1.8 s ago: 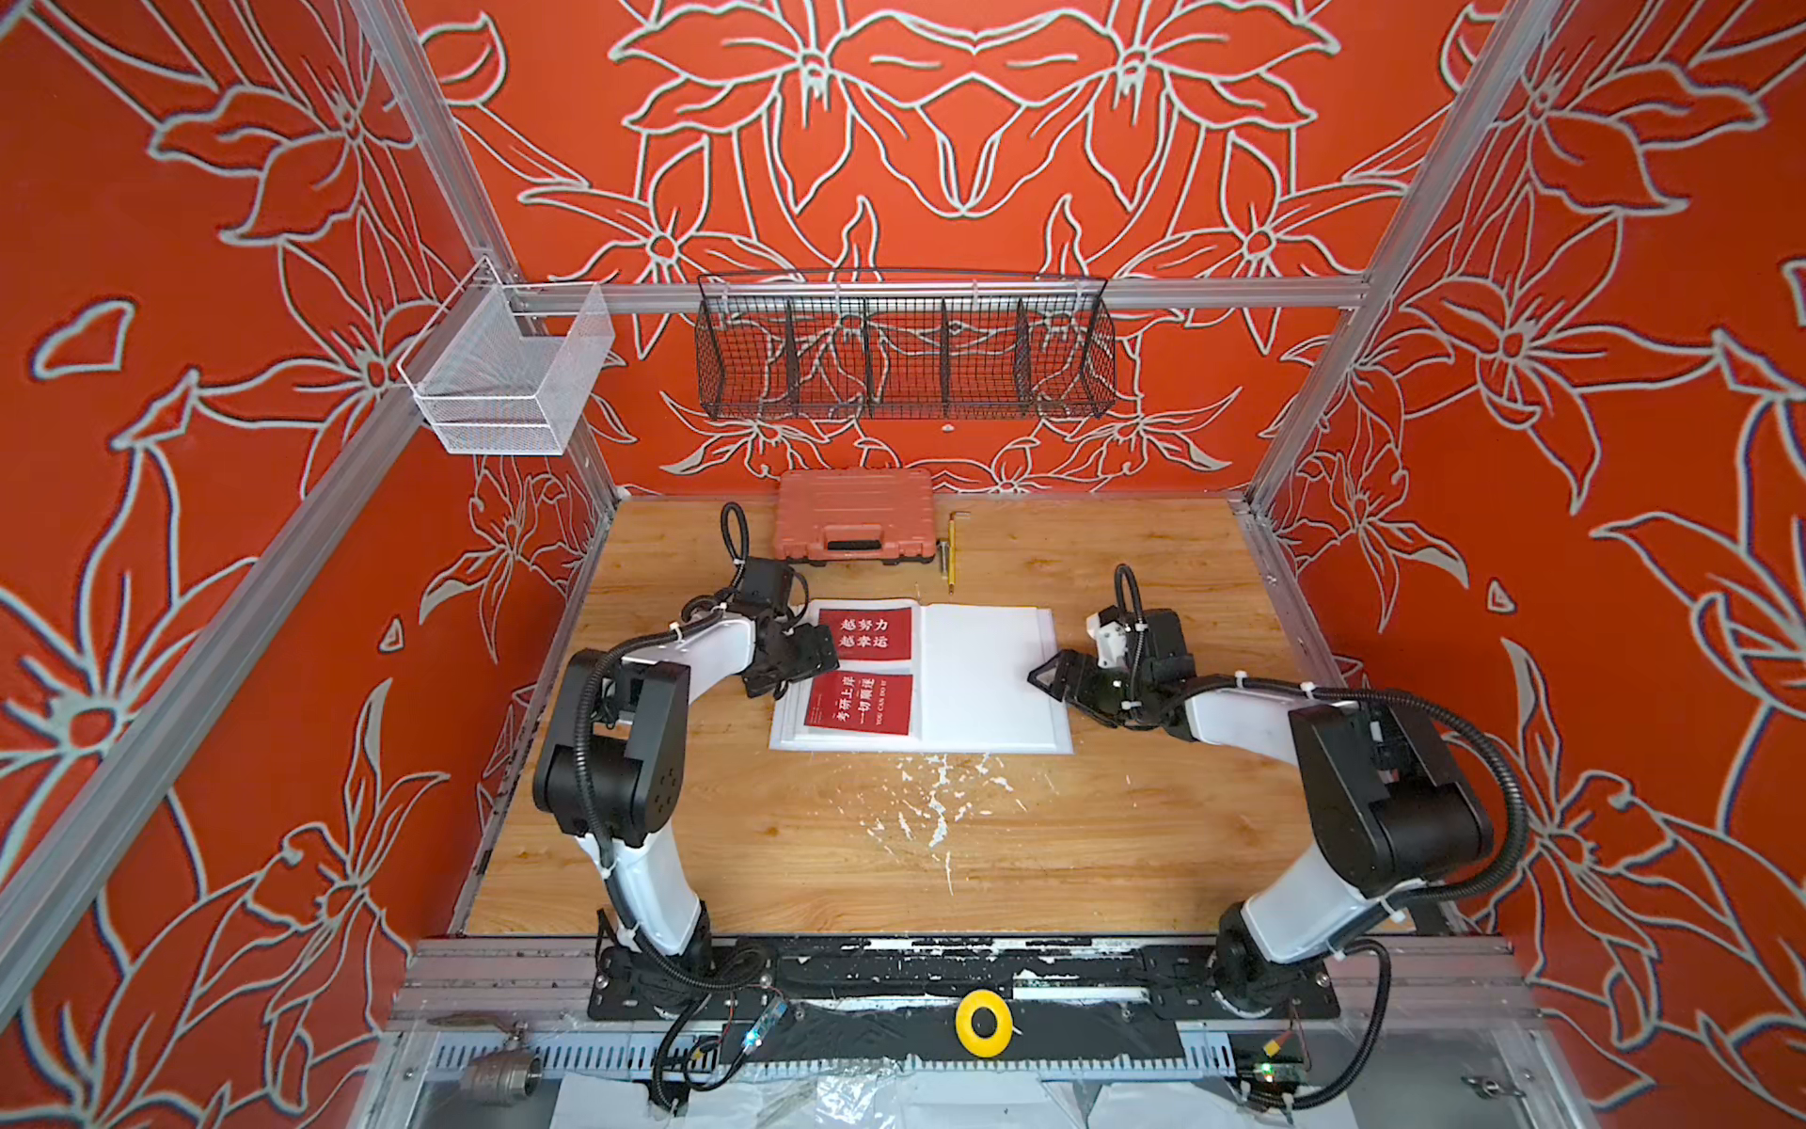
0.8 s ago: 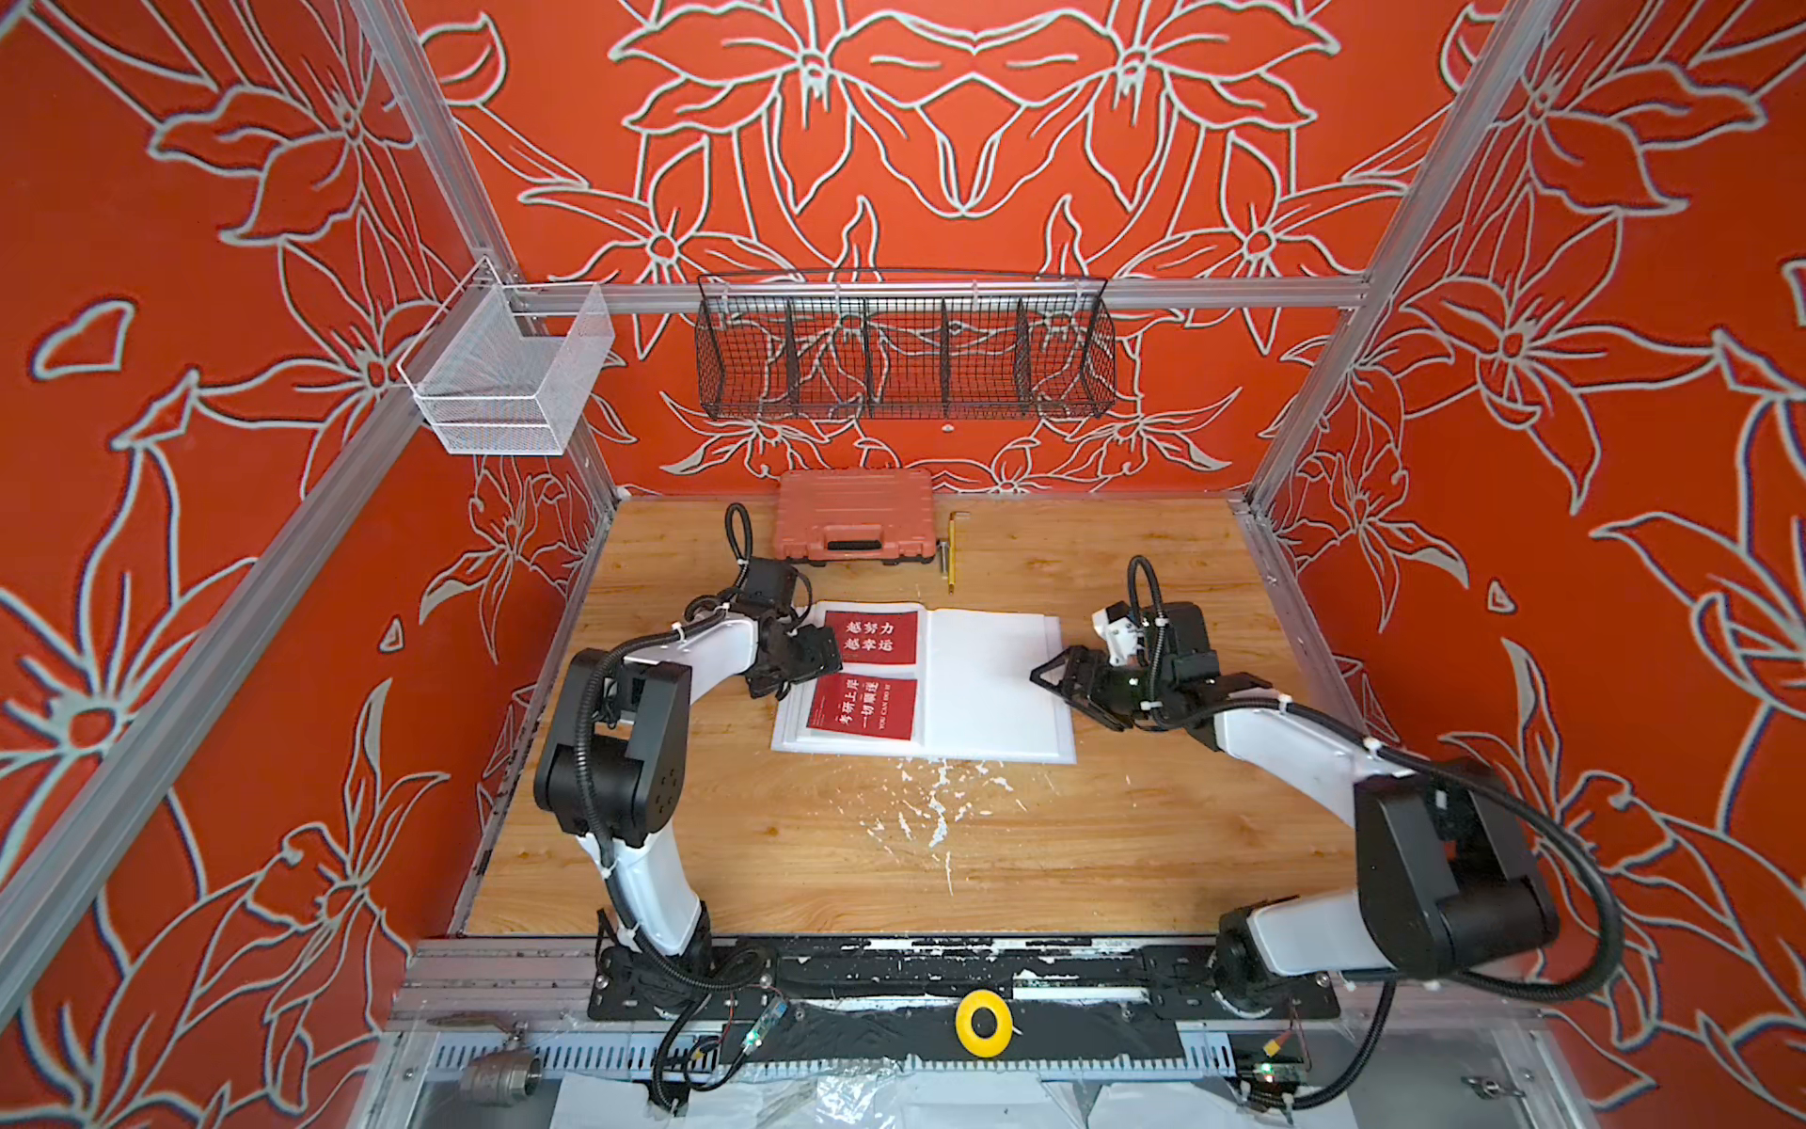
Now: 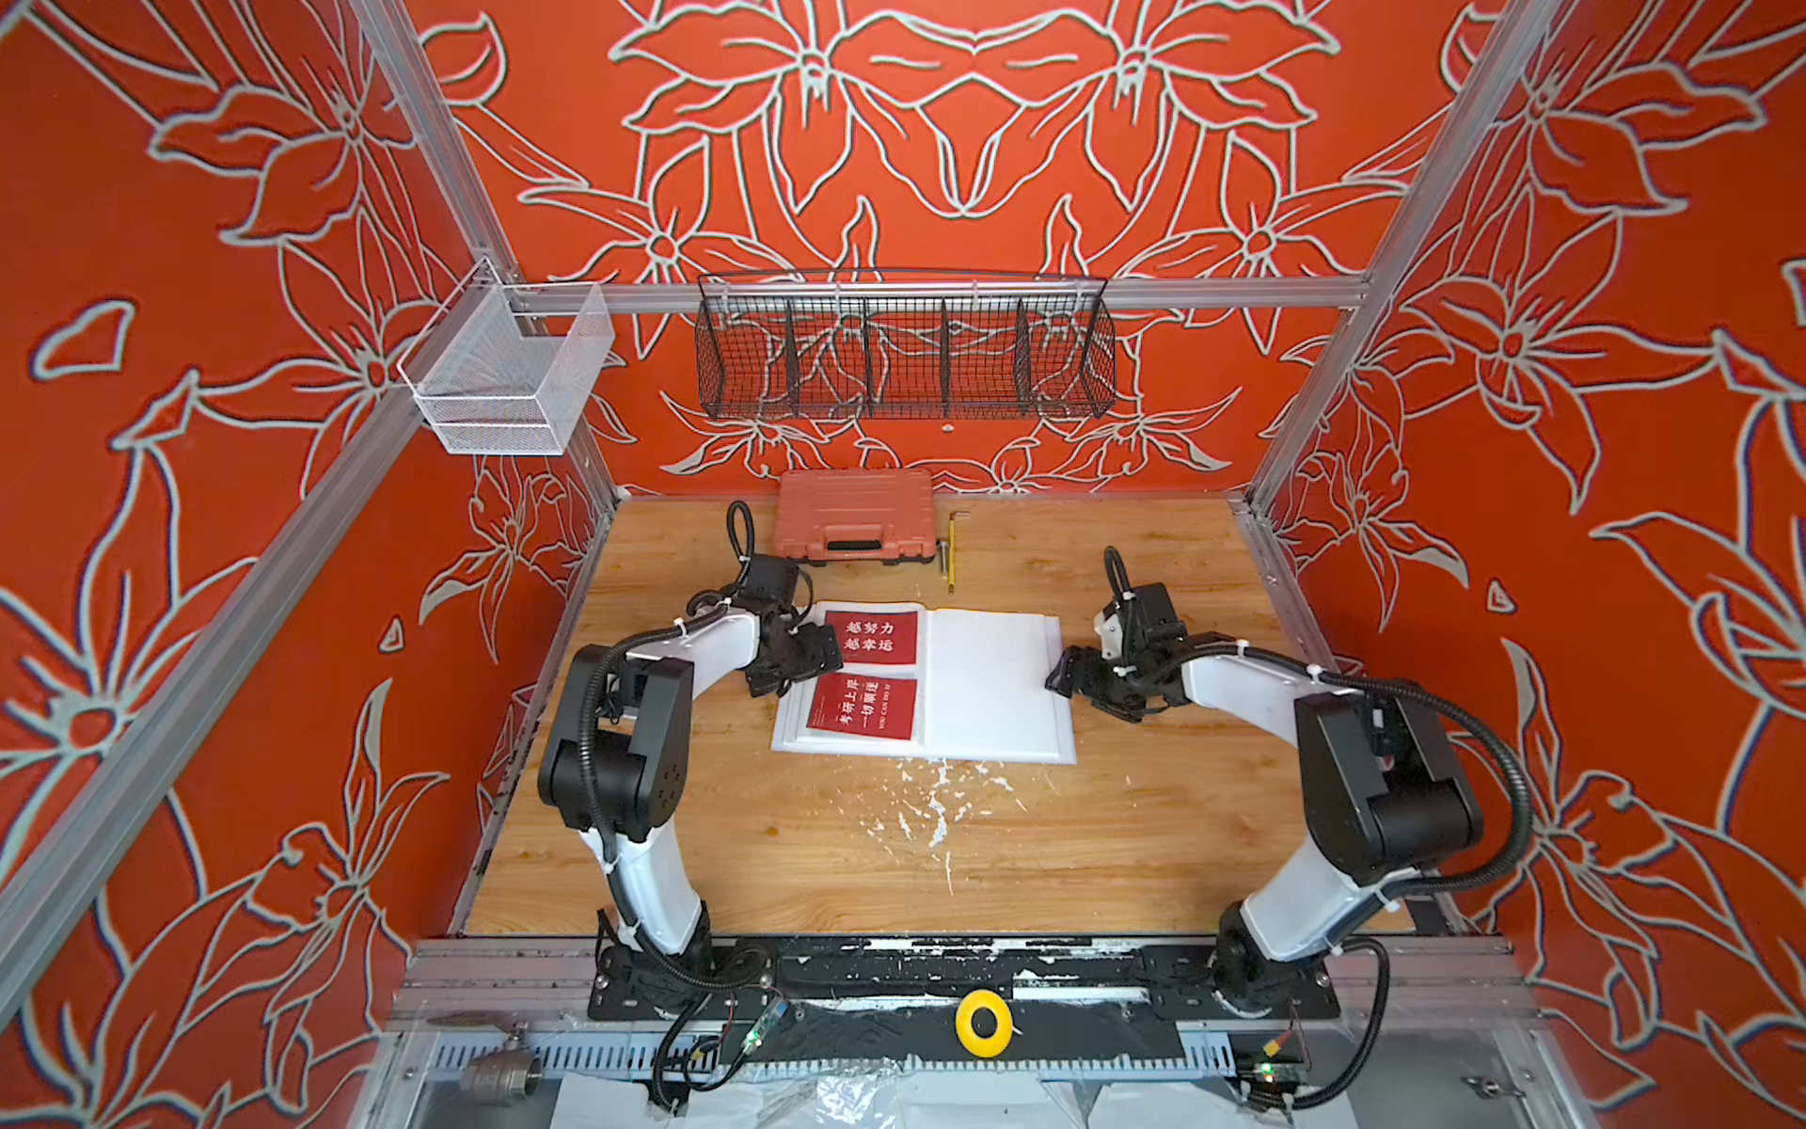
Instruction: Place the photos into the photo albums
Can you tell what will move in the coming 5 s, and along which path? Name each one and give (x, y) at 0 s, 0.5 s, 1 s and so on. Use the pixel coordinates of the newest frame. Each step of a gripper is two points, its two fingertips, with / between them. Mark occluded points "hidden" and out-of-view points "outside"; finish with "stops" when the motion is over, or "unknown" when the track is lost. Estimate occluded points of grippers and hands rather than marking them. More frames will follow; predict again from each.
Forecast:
right gripper: (1044, 683)/(1078, 697) (1031, 668)/(1061, 680) (1018, 652)/(1045, 664) (1007, 642)/(1037, 658) (1005, 636)/(1038, 658) (1001, 637)/(1038, 659) (1009, 638)/(1045, 657) (1024, 632)/(1054, 644) (1024, 624)/(1051, 630) (1015, 628)/(1039, 627) (1008, 632)/(1031, 629)

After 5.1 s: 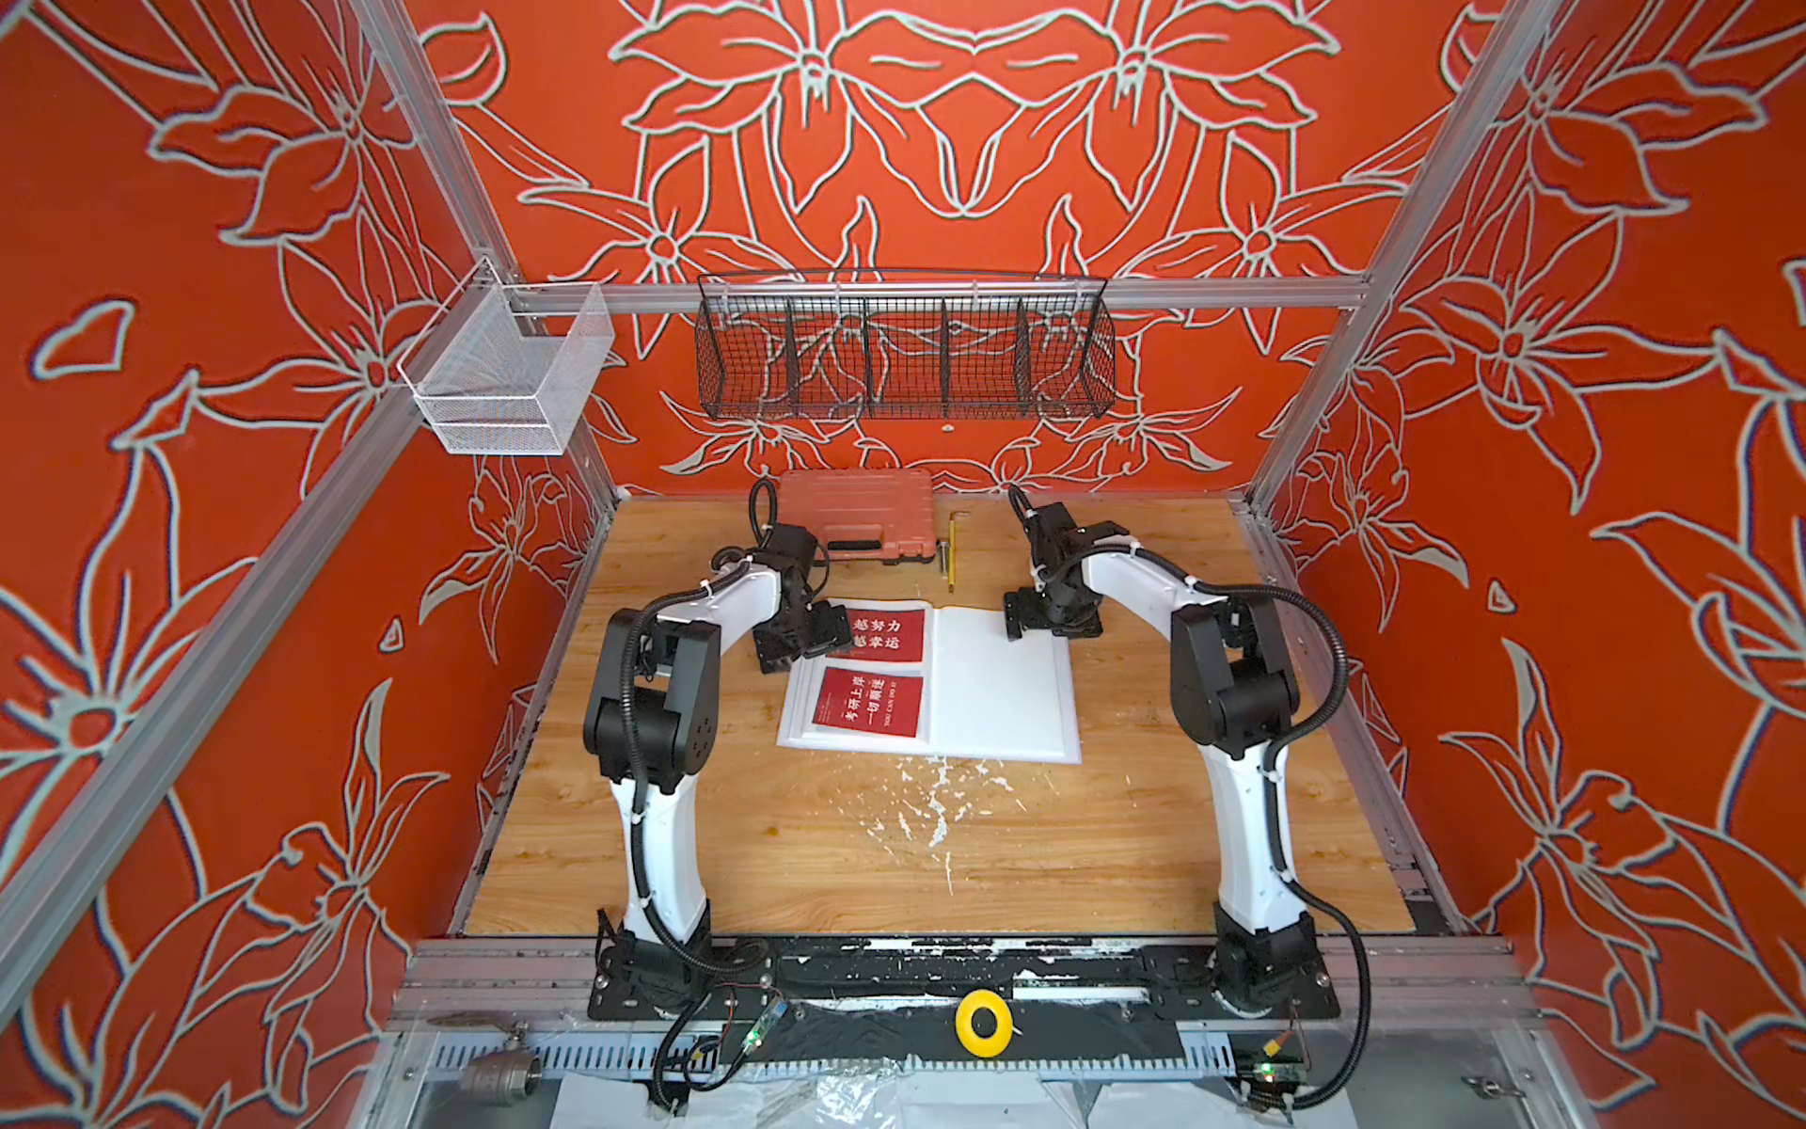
right gripper: (1007, 632)/(1030, 629) (1007, 624)/(1033, 627) (997, 616)/(1029, 623) (988, 597)/(1022, 610) (982, 572)/(1013, 588) (995, 579)/(1024, 595) (1007, 587)/(1036, 601) (1033, 652)/(1053, 652) stops

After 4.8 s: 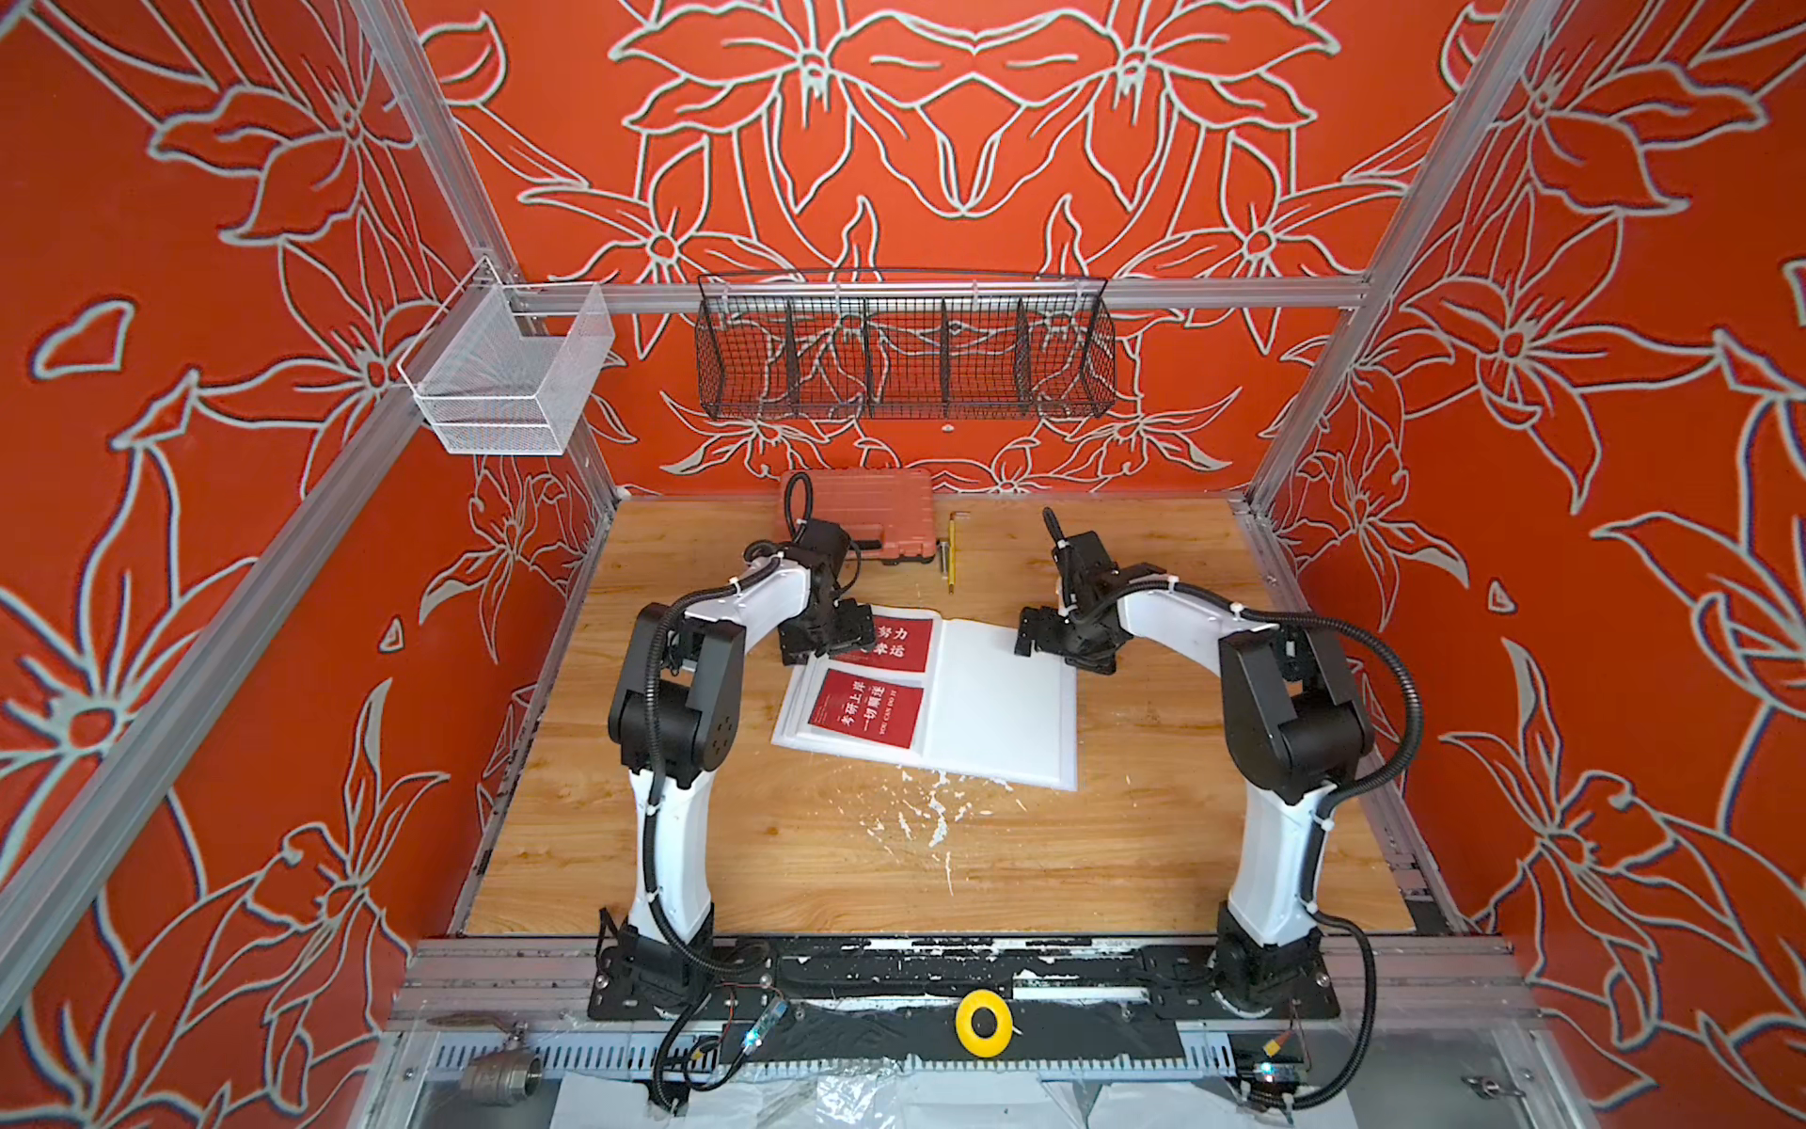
open white photo album with red cards: (931, 694) (952, 701) (968, 706) (968, 706) (968, 706) (968, 706) (973, 707) (985, 710) stops
left gripper: (807, 660)/(869, 641) (824, 660)/(886, 642) (838, 660)/(900, 644) (838, 660)/(900, 644) (838, 660)/(901, 644) (838, 660)/(903, 644) (843, 660)/(907, 643) (853, 658)/(918, 641) stops
right gripper: (1016, 649)/(1038, 649) (1036, 641)/(1059, 643) (1053, 641)/(1075, 644) (1057, 654)/(1076, 653) (1058, 642)/(1079, 641) (1058, 641)/(1081, 641) (1051, 635)/(1075, 637) (1032, 621)/(1061, 628) (1067, 666)/(1093, 677) (1081, 753)/(1108, 762) (1069, 773)/(1098, 784)

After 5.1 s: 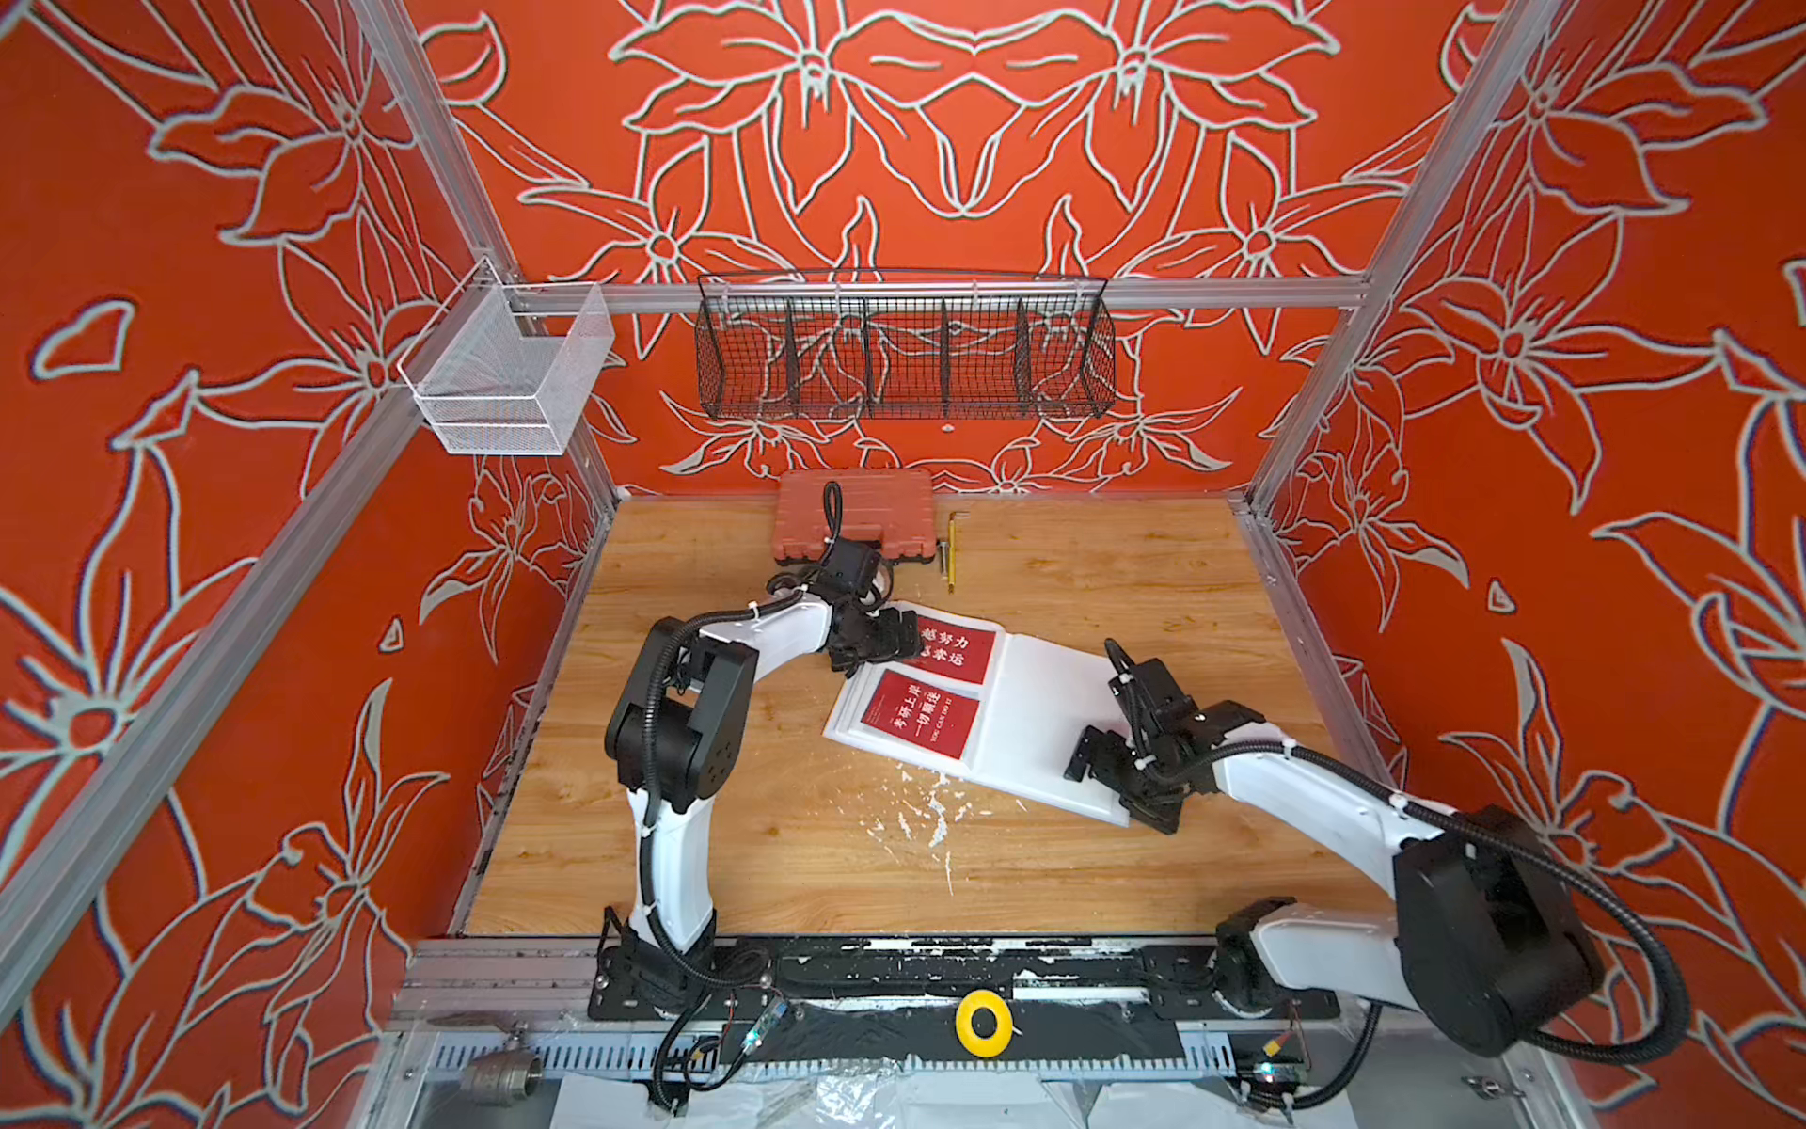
open white photo album with red cards: (990, 711) (985, 708) (985, 708) (985, 708) (985, 708) (985, 708) (987, 709) (989, 711) (1004, 713) (1037, 716) (1050, 717)
left gripper: (852, 672)/(917, 646) (835, 680)/(897, 658) (828, 686)/(890, 665) (831, 696)/(894, 675) (835, 704)/(897, 682) (838, 708)/(900, 685) (840, 708)/(902, 686) (842, 708)/(904, 686) (856, 708)/(916, 688) (888, 708)/(941, 692) (900, 708)/(951, 694)
right gripper: (1067, 773)/(1095, 785) (1064, 771)/(1092, 782) (1062, 771)/(1090, 780) (1061, 771)/(1089, 779) (1059, 775)/(1087, 781) (1058, 776)/(1086, 782) (1051, 770)/(1080, 776) (1041, 761)/(1072, 769) (1051, 753)/(1082, 762) (1090, 745)/(1119, 756) (1128, 729)/(1156, 738)

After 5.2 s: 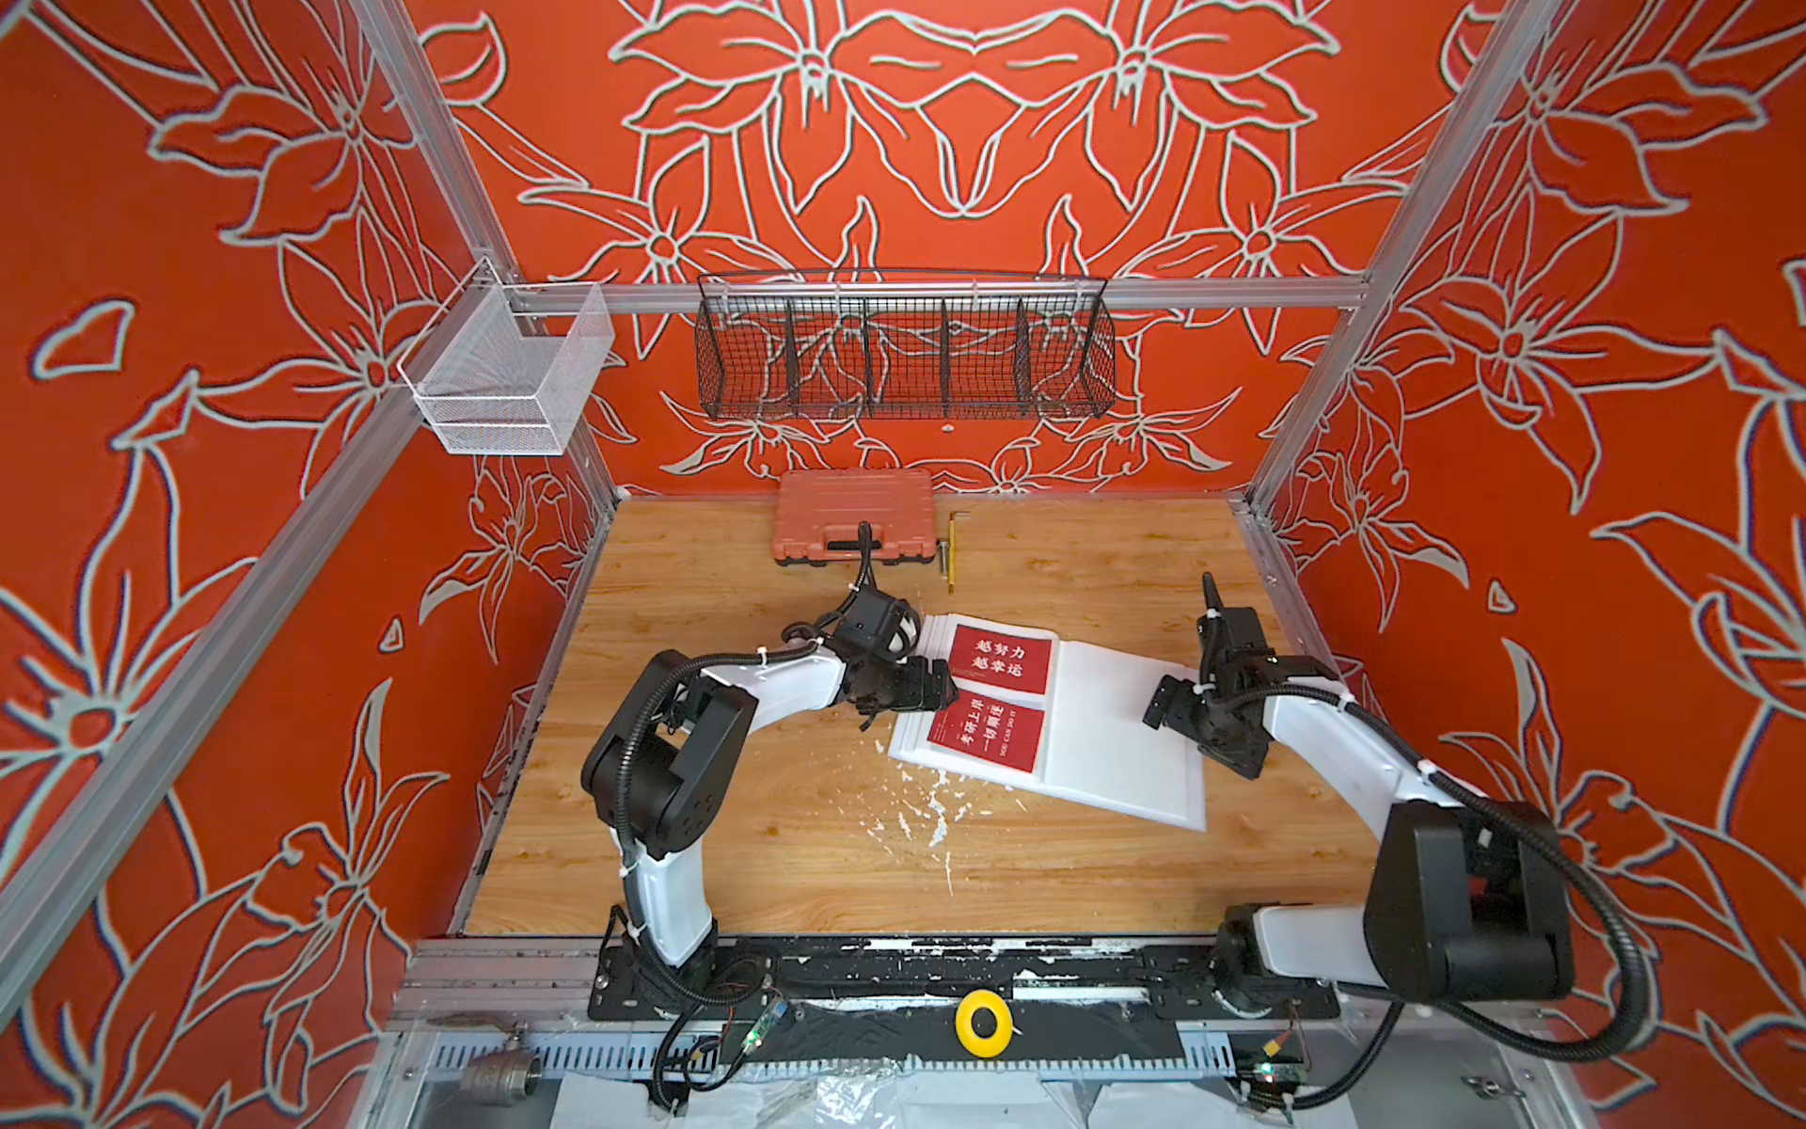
open white photo album with red cards: (1050, 717) (1050, 717) (1052, 717) (1047, 717) (1044, 717) (1044, 717) (1033, 714) (984, 703) (954, 703) stops
left gripper: (900, 708)/(951, 694) (900, 708)/(951, 694) (902, 708)/(953, 694) (896, 707)/(949, 691) (892, 706)/(945, 689) (891, 705)/(945, 688) (876, 699)/(934, 682) (833, 685)/(895, 665) (809, 681)/(871, 661) stops
right gripper: (1143, 720)/(1171, 728) (1140, 689)/(1165, 700) (1134, 691)/(1159, 700) (1098, 693)/(1123, 702) (1104, 689)/(1131, 698) (1132, 701)/(1157, 706) (1120, 715)/(1144, 720) (1067, 719)/(1090, 721) (1041, 729)/(1063, 729) (1029, 729)/(1052, 730) (1021, 725)/(1044, 728)

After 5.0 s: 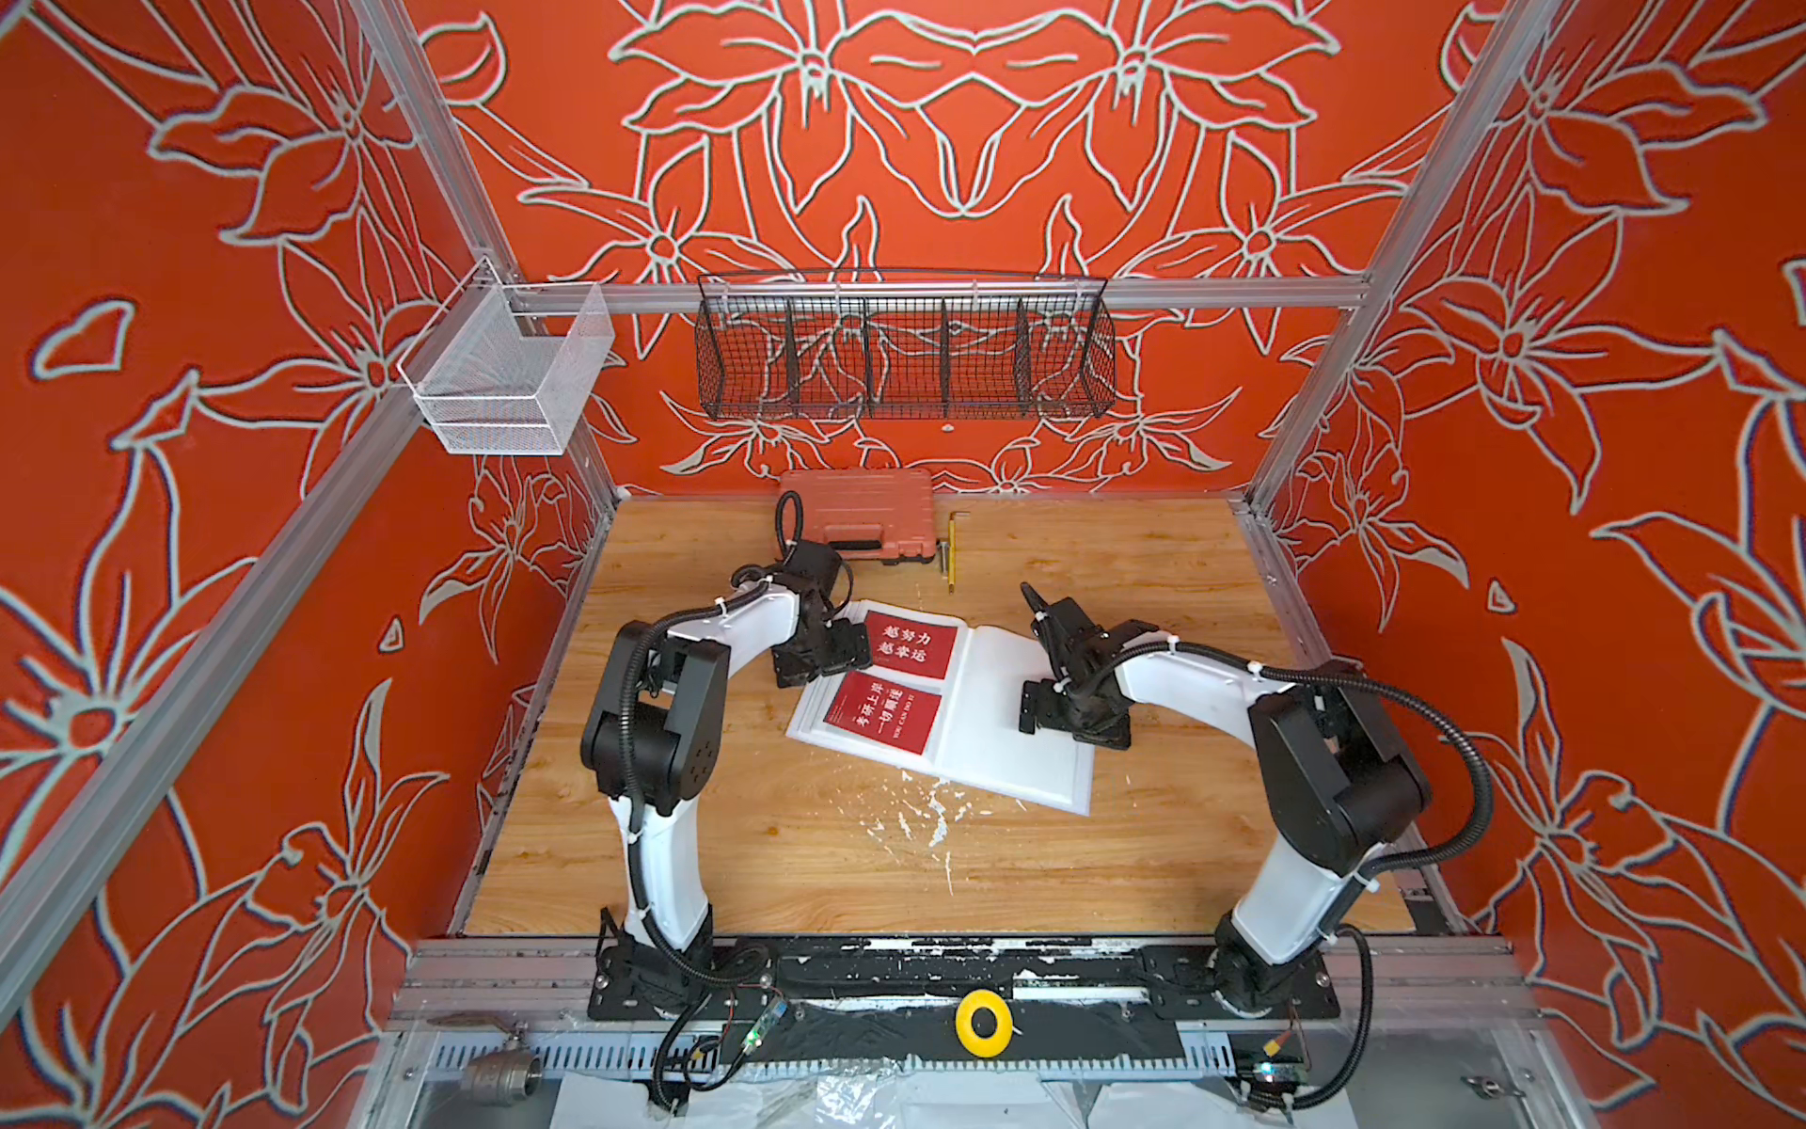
open white photo album with red cards: (948, 703) (945, 703) (990, 708) (990, 708) (990, 708) (990, 708) (990, 708) (985, 708) (975, 706) stops
left gripper: (804, 680)/(866, 660) (807, 680)/(869, 663) (838, 686)/(903, 669) (838, 686)/(900, 666) stops
right gripper: (1021, 725)/(1044, 728) (1019, 725)/(1041, 728) (954, 714)/(985, 723) (1033, 714)/(1061, 724) (1071, 779)/(1096, 785) (1072, 780)/(1097, 785) (1059, 785)/(1082, 787) (1051, 784)/(1074, 787) (1043, 781)/(1069, 787) stops

